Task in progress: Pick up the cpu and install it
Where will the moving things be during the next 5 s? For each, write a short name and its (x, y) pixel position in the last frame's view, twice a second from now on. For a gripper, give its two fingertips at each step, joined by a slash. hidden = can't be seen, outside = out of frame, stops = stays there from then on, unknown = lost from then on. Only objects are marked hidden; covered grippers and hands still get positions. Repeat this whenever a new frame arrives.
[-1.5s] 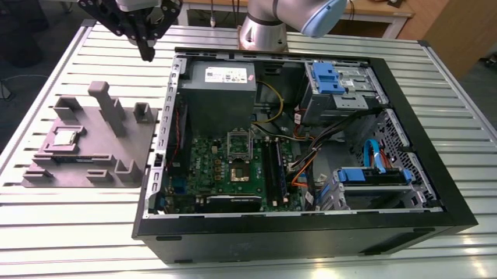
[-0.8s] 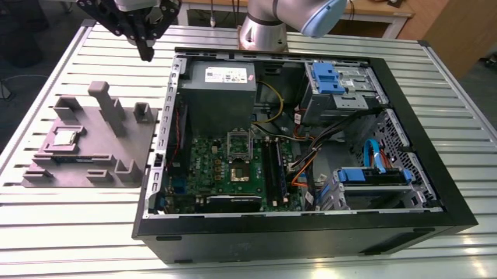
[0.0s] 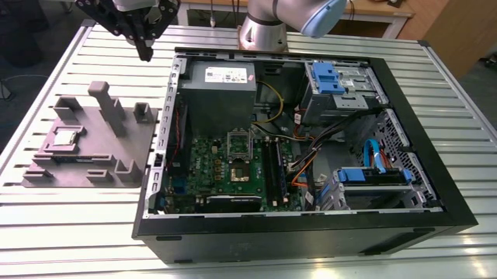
gripper: (149, 63)/(149, 63) (148, 63)/(148, 63) (147, 63)/(147, 63) (147, 63)/(147, 63) (146, 63)/(146, 63) (144, 63)/(144, 63) (142, 63)/(142, 63) (140, 63)/(140, 63) (139, 63)/(138, 63) stops

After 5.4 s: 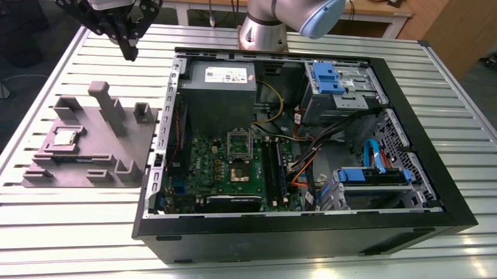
gripper: (134, 63)/(134, 63) (129, 63)/(129, 63) (126, 63)/(126, 63) (125, 63)/(125, 63) (121, 63)/(120, 63) (117, 63)/(117, 63) (117, 63)/(116, 63) (115, 63)/(115, 63) (114, 63)/(114, 63) (111, 63)/(111, 63) (105, 63)/(105, 63)

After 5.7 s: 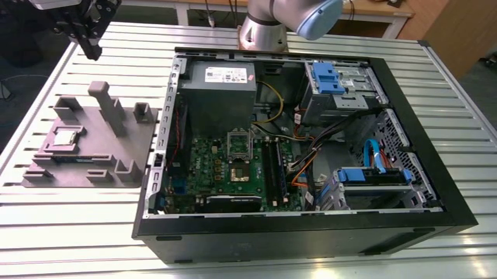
gripper: (98, 63)/(98, 63) (96, 63)/(96, 63) (96, 63)/(95, 63) (94, 63)/(94, 63) (88, 64)/(87, 64) (74, 64)/(74, 64) (68, 64)/(68, 64) (68, 64)/(67, 64) (67, 65)/(67, 65) (65, 65)/(65, 65) (54, 66)/(54, 66)

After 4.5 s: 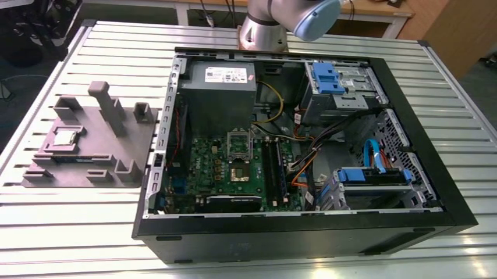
gripper: (65, 65)/(65, 65) (54, 66)/(54, 66) (43, 66)/(43, 66) (37, 68)/(37, 68) (22, 68)/(22, 68) (13, 69)/(12, 69) (9, 68)/(9, 68) (9, 69)/(9, 68) (11, 69)/(8, 69) (17, 69)/(2, 68) (24, 68)/outside

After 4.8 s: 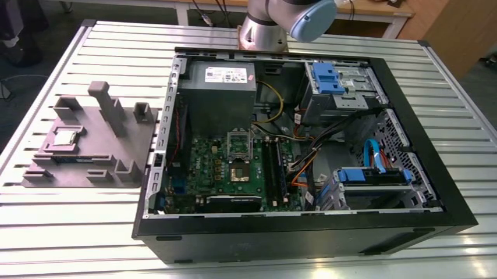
gripper: (21, 68)/outside (26, 67)/outside (27, 67)/outside (30, 71)/outside (33, 75)/outside (36, 79)/outside (38, 82)/(2, 81) (40, 84)/(4, 84) stops

